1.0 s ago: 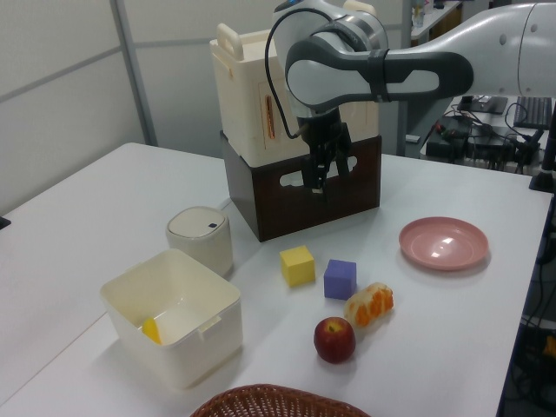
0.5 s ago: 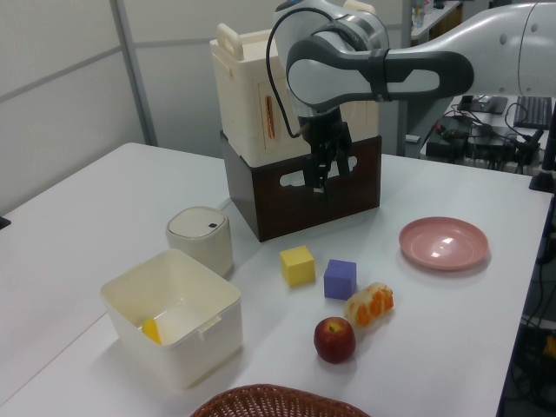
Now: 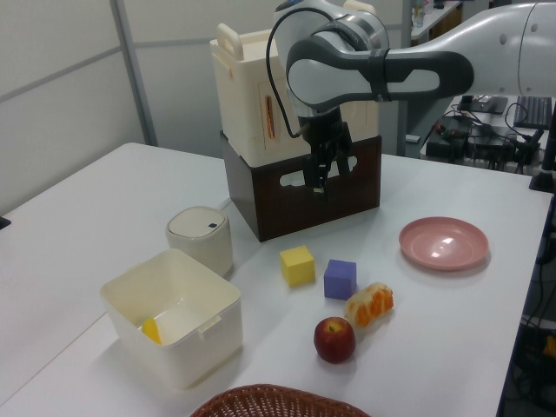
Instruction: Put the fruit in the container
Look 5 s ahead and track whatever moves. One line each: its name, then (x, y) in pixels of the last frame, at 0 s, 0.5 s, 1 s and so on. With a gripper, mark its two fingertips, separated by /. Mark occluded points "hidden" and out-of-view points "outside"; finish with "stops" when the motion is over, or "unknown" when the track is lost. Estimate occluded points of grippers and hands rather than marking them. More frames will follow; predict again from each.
red apple: (334, 340) (334, 340) (334, 340) (334, 340) (334, 340) (334, 340) (334, 340) (334, 338) (318, 315) (262, 279) (213, 290)
gripper: (345, 175)/(326, 199) (345, 175)/(326, 199) (345, 176)/(327, 200) (345, 186)/(330, 211) (341, 224)/(330, 252) (333, 274)/(326, 305) (337, 311)/(333, 343) (340, 317)/(338, 345) (327, 299)/(323, 327) (290, 257)/(276, 282) (221, 254)/(190, 269)

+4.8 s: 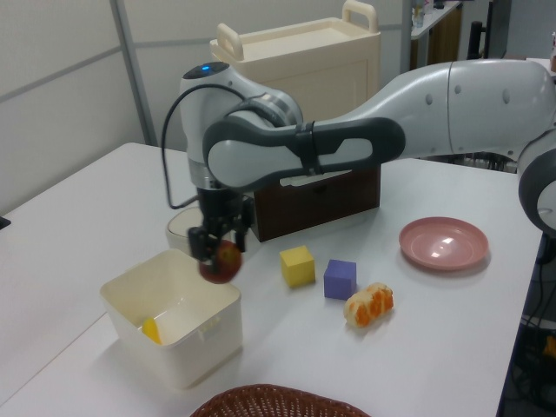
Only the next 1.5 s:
red apple: (220, 262) (204, 322) (181, 311) (162, 302)
gripper: (243, 251)/(217, 271) (219, 253)/(179, 271) (229, 250)/(192, 271) (282, 224)/(258, 253)

